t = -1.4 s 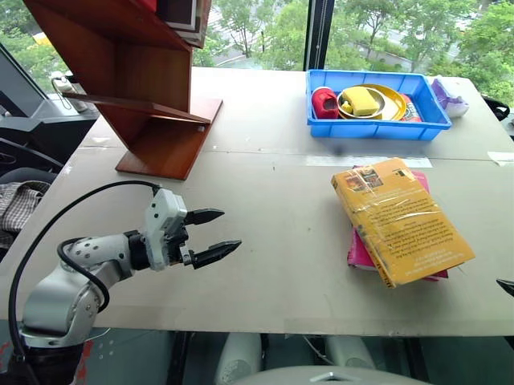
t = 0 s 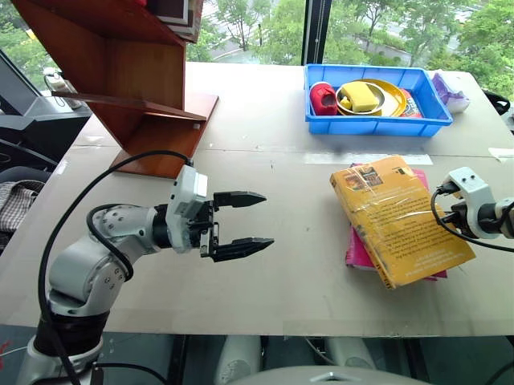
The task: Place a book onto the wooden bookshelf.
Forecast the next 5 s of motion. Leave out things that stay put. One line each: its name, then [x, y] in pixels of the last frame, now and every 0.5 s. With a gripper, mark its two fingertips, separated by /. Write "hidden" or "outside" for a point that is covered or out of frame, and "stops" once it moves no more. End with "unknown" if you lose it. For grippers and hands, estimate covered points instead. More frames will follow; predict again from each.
yellow book: [399, 219] [327, 217] [306, 217] [295, 220] [291, 221] [290, 222] [294, 224] [272, 157] [242, 69] [195, 82] [148, 95]
pink book: [393, 221] [325, 217] [308, 217] [301, 218] [301, 219] [304, 219] [308, 219] [309, 219] [308, 219] [306, 218] [304, 217]
left gripper: [267, 199]/[275, 241] [257, 204]/[267, 244] [231, 217]/[240, 254] [215, 225]/[225, 259] [221, 222]/[225, 246] [231, 217]/[228, 229] [265, 213]/[259, 227] [249, 158]/[243, 168] [226, 87]/[218, 99] [185, 87]/[180, 99] [145, 87]/[142, 99]
right gripper: [414, 215]/[413, 233] [345, 207]/[344, 223] [335, 207]/[337, 222] [318, 216]/[321, 230] [360, 214]/[358, 244] [419, 208]/[410, 260] [412, 215]/[404, 272] [402, 187]/[392, 242] [395, 153]/[384, 207] [389, 143]/[379, 200] [384, 133]/[374, 192]

